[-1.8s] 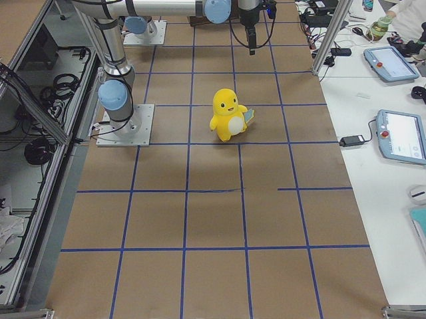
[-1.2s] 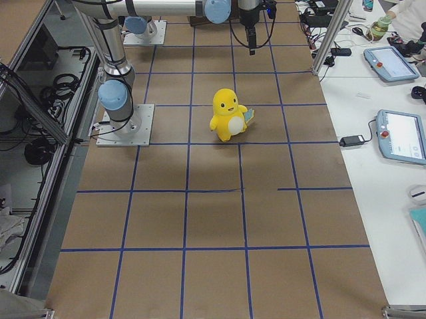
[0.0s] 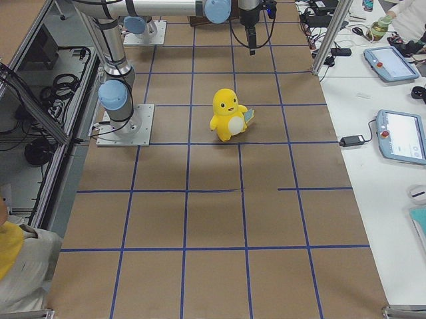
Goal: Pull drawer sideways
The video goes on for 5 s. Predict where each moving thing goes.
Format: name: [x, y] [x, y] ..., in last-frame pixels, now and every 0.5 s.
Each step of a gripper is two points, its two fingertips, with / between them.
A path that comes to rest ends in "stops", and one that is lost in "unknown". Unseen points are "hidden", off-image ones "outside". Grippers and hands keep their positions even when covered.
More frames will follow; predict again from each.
robot's left gripper: outside outside/[222, 6] outside/[216, 7] outside/[216, 12] outside/[215, 10] outside/[213, 4] outside/[214, 2] outside/[215, 2] outside stops

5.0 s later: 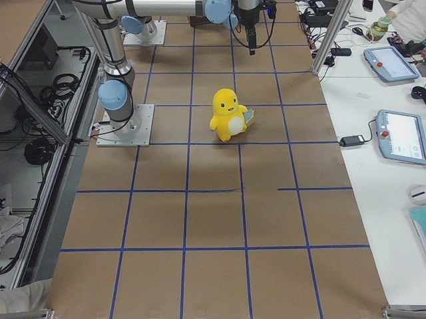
robot's left gripper: outside outside outside outside outside/[216, 1] outside/[217, 2] [218, 0]/[218, 3] stops

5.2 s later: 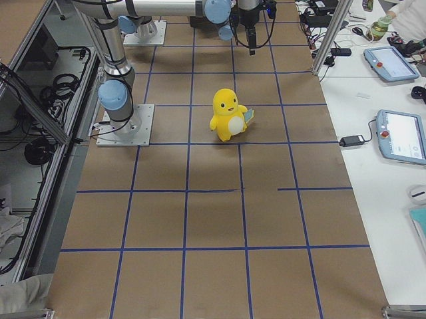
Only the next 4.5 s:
robot's left gripper: [220, 3]/[220, 6] [220, 4]/[220, 7] [220, 5]/[220, 8] outside/[220, 10] outside/[218, 6] outside/[215, 1] outside outside outside outside

